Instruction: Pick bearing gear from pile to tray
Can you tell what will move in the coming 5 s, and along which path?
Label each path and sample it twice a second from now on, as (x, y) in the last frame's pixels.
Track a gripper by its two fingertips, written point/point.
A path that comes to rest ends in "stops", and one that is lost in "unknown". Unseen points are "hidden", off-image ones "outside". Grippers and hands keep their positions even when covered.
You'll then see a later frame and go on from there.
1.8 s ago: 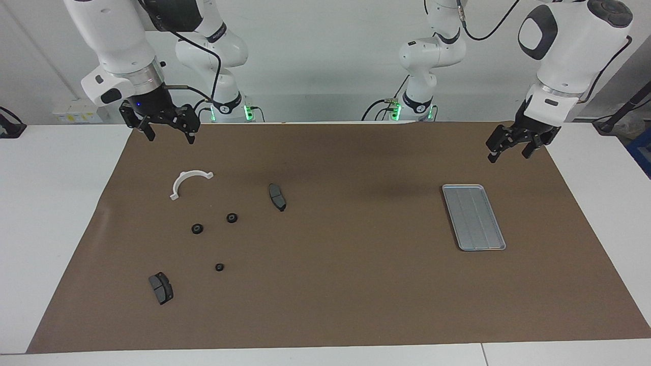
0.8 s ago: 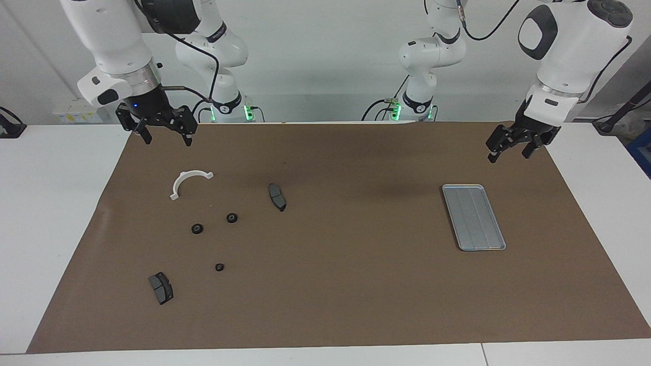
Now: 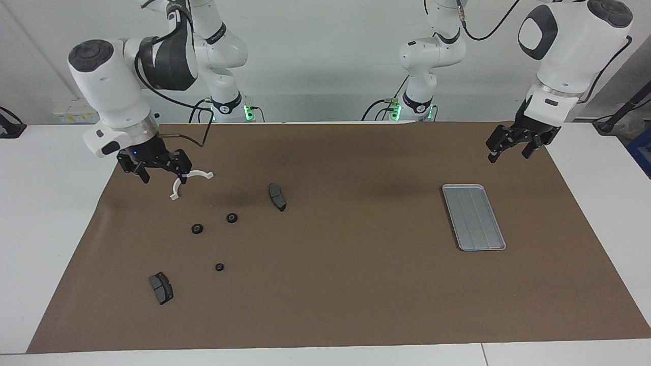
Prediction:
black bearing gear: (197, 229) (197, 229) (197, 229) (197, 229) (197, 229) (202, 231) (241, 227) (287, 223) (324, 220) (346, 209) (346, 209)
robot's right gripper: (152, 201)/(185, 202) (160, 224)/(191, 224) (172, 233)/(202, 232) (181, 230)/(206, 229) (190, 229)/(200, 229) (206, 232)/(217, 232) (264, 224)/(275, 225) (313, 224)/(324, 226) (340, 211)/(351, 212) (336, 207)/(354, 209) (305, 208)/(333, 211)

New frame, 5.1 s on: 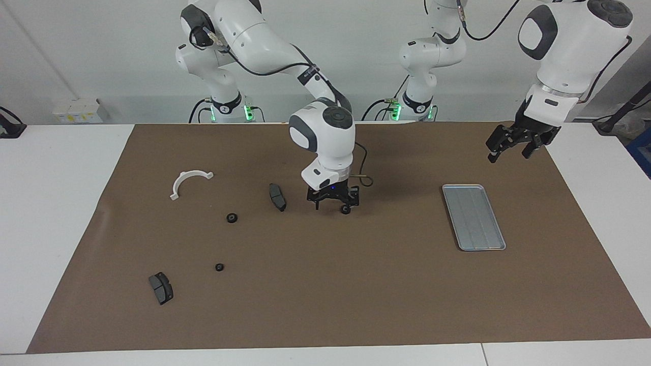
black bearing gear: (232, 218) (232, 218) (232, 218) (232, 218) (232, 218) (232, 218) (232, 217) (231, 212) (233, 206) (234, 202) (246, 201)
robot's left gripper: (494, 160)/(525, 155) (492, 160)/(524, 155) (480, 160)/(512, 156) (420, 191)/(449, 186) (360, 207)/(387, 201) (333, 204)/(358, 199) (335, 209)/(360, 205) (335, 212)/(358, 210) (339, 211)/(355, 210) stops
robot's right gripper: (296, 206)/(325, 209) (252, 205)/(280, 205) (214, 213)/(242, 211) (216, 215)/(243, 213) (223, 220)/(241, 218) (226, 221)/(236, 220) (227, 221)/(237, 220) (226, 219)/(237, 219) (228, 207)/(239, 207) (229, 204)/(240, 204) (251, 204)/(262, 204)

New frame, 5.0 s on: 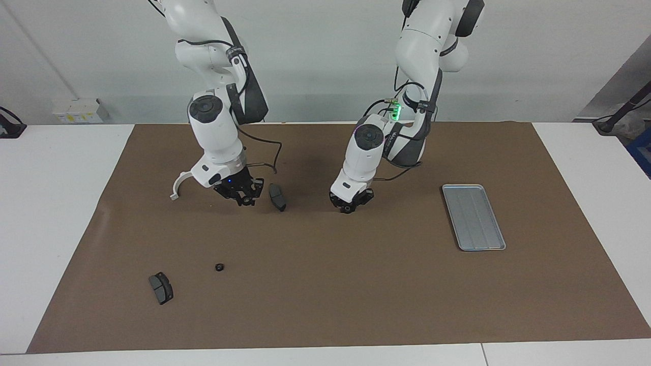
black bearing gear: (347, 209) (393, 213) (441, 213) (468, 210) stops
black bearing gear: (246, 201) (287, 211) (321, 217) (335, 218) stops
robot's left gripper: (341, 210)/(351, 209) (368, 218)/(378, 216) (436, 214)/(447, 214) (466, 209)/(477, 211) (464, 209)/(477, 211) (462, 210)/(478, 212) (425, 212)/(441, 212) (376, 216)/(392, 213) (338, 221)/(354, 216) (322, 222)/(339, 217) (326, 223)/(341, 219)
robot's right gripper: (252, 204)/(263, 204) (282, 213)/(292, 213) (321, 220)/(332, 221) (329, 219)/(341, 220) (313, 220)/(341, 223) (253, 239)/(283, 241) (211, 249)/(241, 251) (206, 257)/(231, 256) (209, 264)/(230, 263) (210, 267)/(228, 265) (210, 272)/(224, 271)

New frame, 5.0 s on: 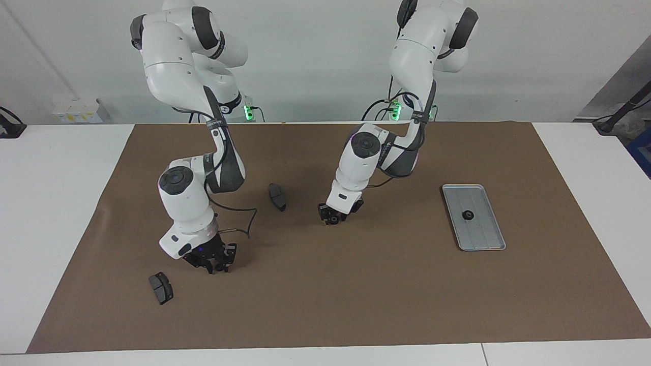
black bearing gear: (334, 220) (334, 220) (336, 221) (343, 223) (422, 223) (455, 217) (475, 209) stops
small black bearing gear: (220, 267) (218, 268) (216, 265) (216, 260) (277, 220) (309, 209) (335, 211) (342, 211) stops
robot's left gripper: (326, 223)/(341, 219) (330, 222)/(340, 219) (330, 222)/(340, 220) (356, 229)/(365, 226) (409, 226)/(420, 225) (457, 217)/(467, 218) (475, 206)/(485, 209) (471, 204)/(488, 209) (449, 205)/(468, 208) (396, 208)/(413, 206) (345, 209)/(362, 207)
robot's right gripper: (210, 272)/(224, 271) (211, 272)/(224, 271) (213, 270)/(220, 269) (216, 242)/(225, 242) (273, 223)/(280, 224) (320, 212)/(327, 213) (336, 213)/(347, 215) (314, 217)/(342, 222) (248, 203)/(278, 210) (205, 176)/(237, 180) (163, 154)/(198, 156)

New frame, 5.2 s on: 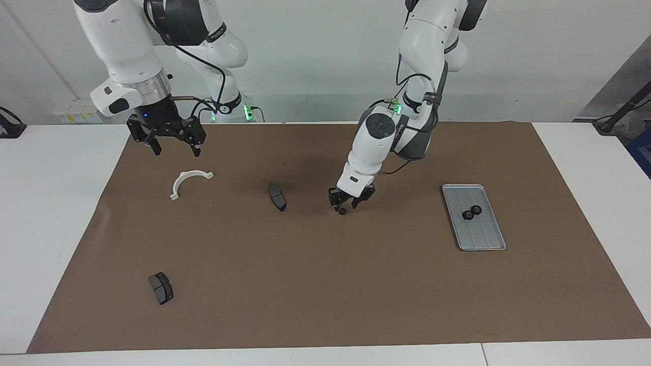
small black bearing gear: (343, 211) (343, 211) (343, 211) (341, 211) (340, 211) (340, 211) (343, 213) (366, 218) (414, 219) (458, 211) (476, 201)
robot's left gripper: (336, 209)/(353, 206) (335, 212)/(350, 209) (331, 211)/(346, 209) (333, 211)/(344, 209) (335, 211)/(342, 210) (335, 211)/(341, 210) (338, 213)/(345, 212) (359, 219)/(365, 217) (418, 218)/(425, 217) (460, 211)/(468, 212) (477, 198)/(484, 199)

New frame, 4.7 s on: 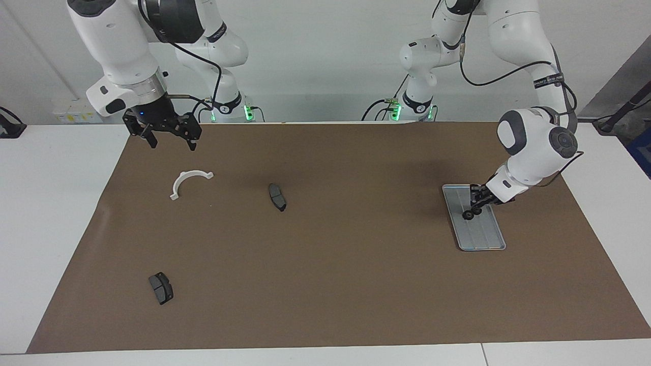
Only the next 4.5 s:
robot's left gripper: (471, 206)/(478, 207) (476, 193)/(482, 195) (471, 191)/(485, 194) (486, 180)/(512, 187) (501, 160)/(533, 163) (466, 153)/(498, 154) (465, 151)/(498, 151) (470, 149)/(503, 149) stops

